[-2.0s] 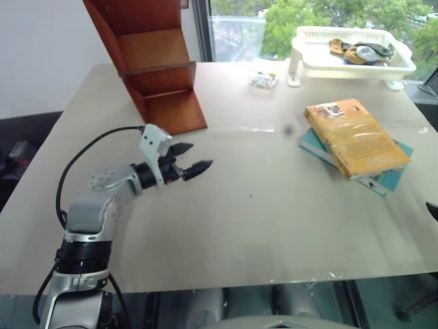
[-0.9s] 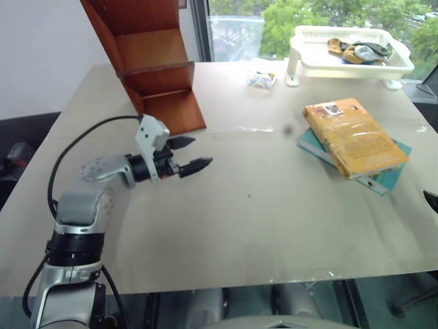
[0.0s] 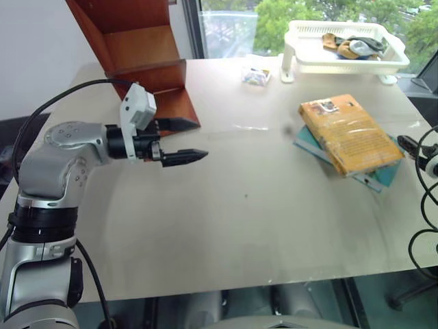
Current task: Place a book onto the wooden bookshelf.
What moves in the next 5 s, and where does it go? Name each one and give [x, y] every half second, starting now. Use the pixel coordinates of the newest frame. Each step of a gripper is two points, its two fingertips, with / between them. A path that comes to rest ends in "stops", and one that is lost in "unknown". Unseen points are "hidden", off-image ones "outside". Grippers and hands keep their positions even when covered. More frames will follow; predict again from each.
yellow book: [350, 135] [337, 130] [316, 128] [311, 129] [313, 129] [311, 128] [286, 143] [271, 163] [269, 173] [273, 175] [265, 175]
teal book: [350, 151] [343, 149] [325, 148] [318, 148] [320, 147] [319, 147] [295, 159] [281, 175] [278, 185] [282, 187] [282, 186]
left gripper: [198, 125]/[209, 153] [190, 128]/[201, 156] [188, 130]/[201, 157] [188, 130]/[201, 158] [188, 131]/[200, 159] [188, 132]/[200, 160] [183, 135]/[196, 162] [182, 138]/[194, 166] [181, 155]/[189, 185] stops
right gripper: [404, 136]/[397, 137] [378, 139]/[370, 141] [359, 146]/[351, 148] [354, 147]/[347, 149] [357, 142]/[350, 144] [355, 138]/[346, 140] [343, 145]/[326, 152] [332, 153]/[314, 165] [331, 162]/[313, 174] [348, 160]/[330, 172] [331, 159]/[315, 180]

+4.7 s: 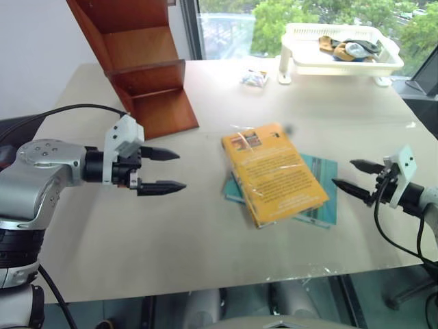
yellow book: [274, 175] [260, 176] [248, 176] [244, 175] [244, 175] [244, 175] [246, 167] [254, 110] [256, 44] [220, 16] [169, 33]
left gripper: [180, 157]/[186, 186] [181, 159]/[187, 187] [182, 161]/[189, 189] [188, 168]/[195, 191] [201, 172]/[207, 180] [211, 169]/[219, 167] [217, 173]/[223, 168] [222, 131]/[228, 131] [227, 60]/[232, 68] [201, 10]/[204, 24] [152, 23]/[154, 38]
right gripper: [350, 161]/[332, 180] [319, 157]/[304, 180] [297, 154]/[284, 178] [305, 157]/[293, 183] [349, 164]/[336, 197] [378, 175]/[374, 222] [390, 174]/[388, 222] [393, 168]/[390, 214] [395, 159]/[392, 203] [397, 149]/[394, 191] [396, 147]/[391, 188]

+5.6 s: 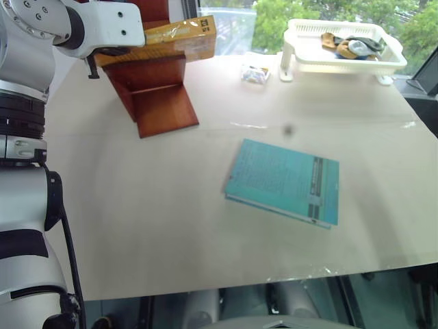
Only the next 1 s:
yellow book: [157, 45] [161, 47] [165, 49]
left gripper: [140, 34]/[142, 50] [126, 25]/[129, 67] [106, 12]/[115, 69]

